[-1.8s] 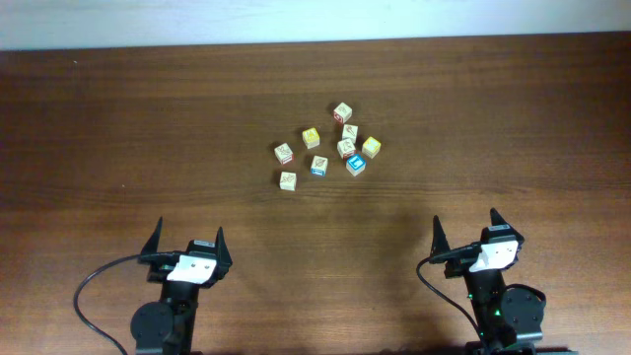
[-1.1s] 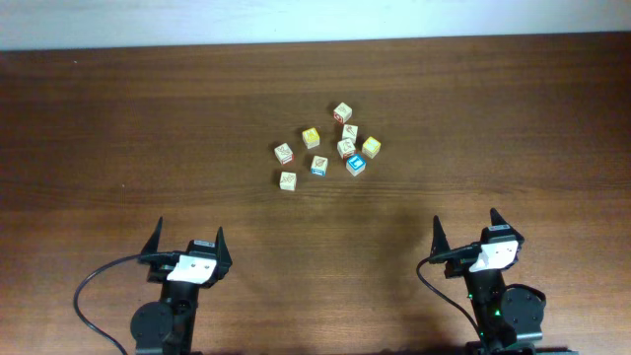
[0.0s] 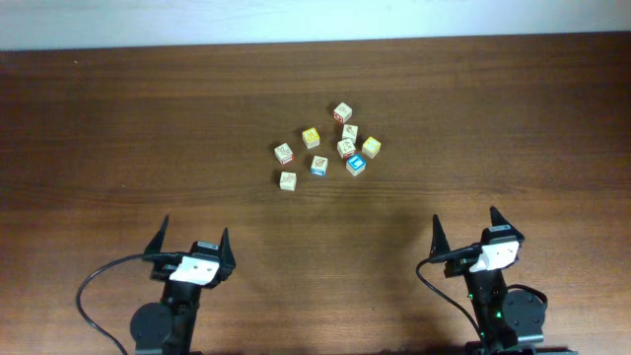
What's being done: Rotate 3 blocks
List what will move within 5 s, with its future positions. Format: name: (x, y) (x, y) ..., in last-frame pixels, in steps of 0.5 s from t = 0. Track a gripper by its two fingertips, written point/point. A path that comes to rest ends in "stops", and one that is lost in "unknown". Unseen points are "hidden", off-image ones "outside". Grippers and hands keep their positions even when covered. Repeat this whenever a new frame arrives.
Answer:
wooden block with blue side: (319, 166) (319, 166) (319, 166) (319, 166) (319, 166) hidden hidden (330, 223) stops
robot's left gripper: (170, 217)/(223, 229) (184, 198)/(238, 219) (178, 131)/(234, 158) (204, 125)/(247, 137) (186, 144)/(225, 138) (166, 144)/(215, 133) stops
robot's right gripper: (436, 217)/(488, 208) (425, 223)/(476, 203) (422, 168)/(473, 143) (367, 133)/(404, 126) (308, 143)/(346, 142) (306, 157)/(330, 161) (322, 168)/(330, 168) (321, 218)/(337, 218) (333, 141)/(355, 140) (344, 167)/(360, 161) (349, 172)/(358, 170)

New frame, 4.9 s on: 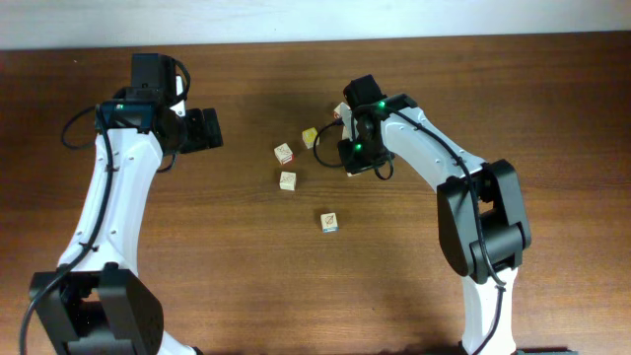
wooden block with blue side: (328, 222) (328, 222) (328, 222) (328, 222) (328, 222) (328, 222) (328, 222) (328, 222) (325, 222) (310, 223) (310, 223)
blue letter block: (354, 167) (352, 202) (350, 216) (349, 217) (348, 217) (348, 217) (348, 217) (348, 217) (344, 218) (325, 220) (324, 219)
wooden block with red markings: hidden hidden hidden hidden (346, 148) (354, 172) (363, 203) (368, 221) (361, 223) (340, 226) (339, 226)
robot's right gripper: (348, 167)/(357, 164) (351, 210)/(360, 209) (336, 210)/(355, 207) (332, 140)/(349, 135) (341, 144)/(347, 143) (363, 167)/(369, 166) (364, 211)/(371, 212) (370, 199)/(387, 200) (371, 222)/(386, 223) (349, 223)/(365, 220) (319, 196)/(319, 196)

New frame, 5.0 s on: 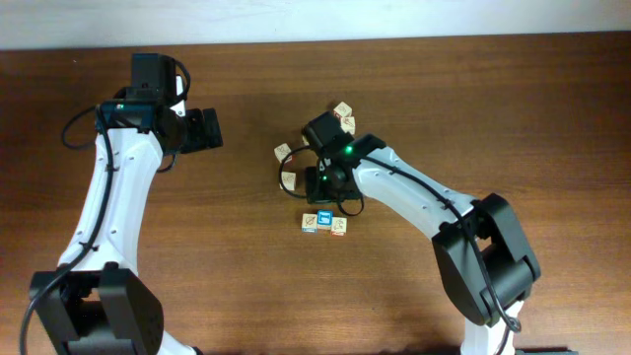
wooden block with blue side: (310, 223) (310, 223) (310, 223) (308, 223) (303, 222) stops
blue letter block: (324, 219) (324, 220) (324, 223) (323, 224) (318, 224) stops
wooden block with red markings: (339, 226) (339, 226) (339, 226) (337, 226) (332, 225) stops
robot's left gripper: (166, 144)/(215, 133) (166, 144)/(215, 133) (166, 144)/(215, 133) (168, 137)/(216, 126) (197, 166)/(239, 149) (241, 200)/(241, 200) (273, 213)/(273, 213) (292, 215)/(292, 215) (282, 216)/(282, 216) (289, 218)/(289, 218) (291, 218)/(291, 218)
robot's right gripper: (319, 196)/(319, 196) (320, 207)/(320, 207) (323, 196)/(324, 196) (359, 219)/(360, 219) (343, 228)/(343, 228) (334, 217)/(335, 217) stops

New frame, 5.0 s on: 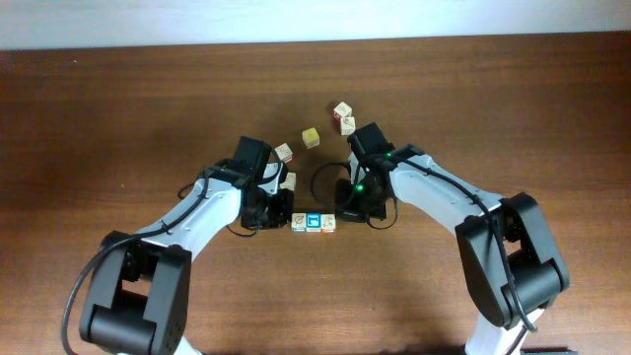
blue letter block: (314, 222) (314, 222) (316, 223) (315, 222) (310, 219) (306, 219) (299, 218) stops
wooden block with red markings: (328, 223) (328, 223) (331, 223) (328, 222) (325, 219) (320, 218) (312, 215) (306, 214) (301, 215) (297, 215) (295, 215)
robot's right gripper: (337, 217)/(337, 217) (338, 218)/(338, 218) (340, 222)/(340, 222) (338, 224)/(338, 224) (333, 220)/(334, 220) (332, 222)/(332, 222) (317, 215)/(317, 215) (309, 215)/(310, 215) (304, 216)/(304, 216) (303, 214)/(303, 214) (298, 215)/(298, 215)

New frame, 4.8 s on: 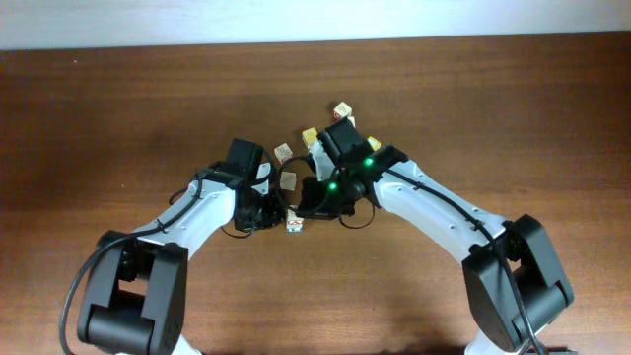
robot's left gripper: (282, 218)/(282, 218) (251, 202)/(251, 202) (248, 201)/(248, 201) (242, 199)/(242, 199) (173, 136)/(230, 142) (168, 137)/(226, 143) (168, 137)/(226, 143) (167, 137)/(226, 143) (167, 137)/(226, 143) (167, 137)/(226, 143) (156, 180)/(217, 191)
robot's right gripper: (299, 215)/(299, 215) (298, 215)/(298, 215) (295, 214)/(296, 214) (295, 201)/(296, 201) (379, 171)/(406, 165) (442, 205)/(504, 191) (450, 170)/(514, 157) (437, 208)/(492, 193) (431, 222)/(482, 209) stops

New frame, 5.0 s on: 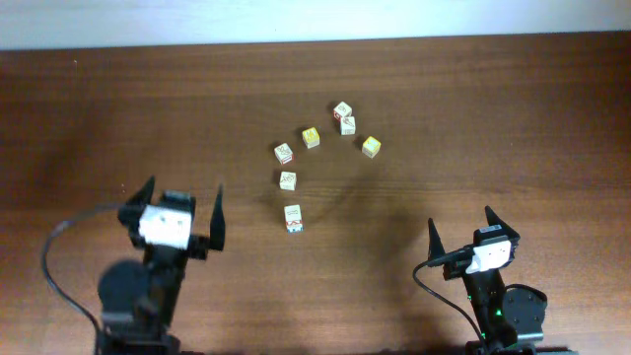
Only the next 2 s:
robot's left gripper: (156, 180)/(217, 191) (165, 220)/(219, 227) stops

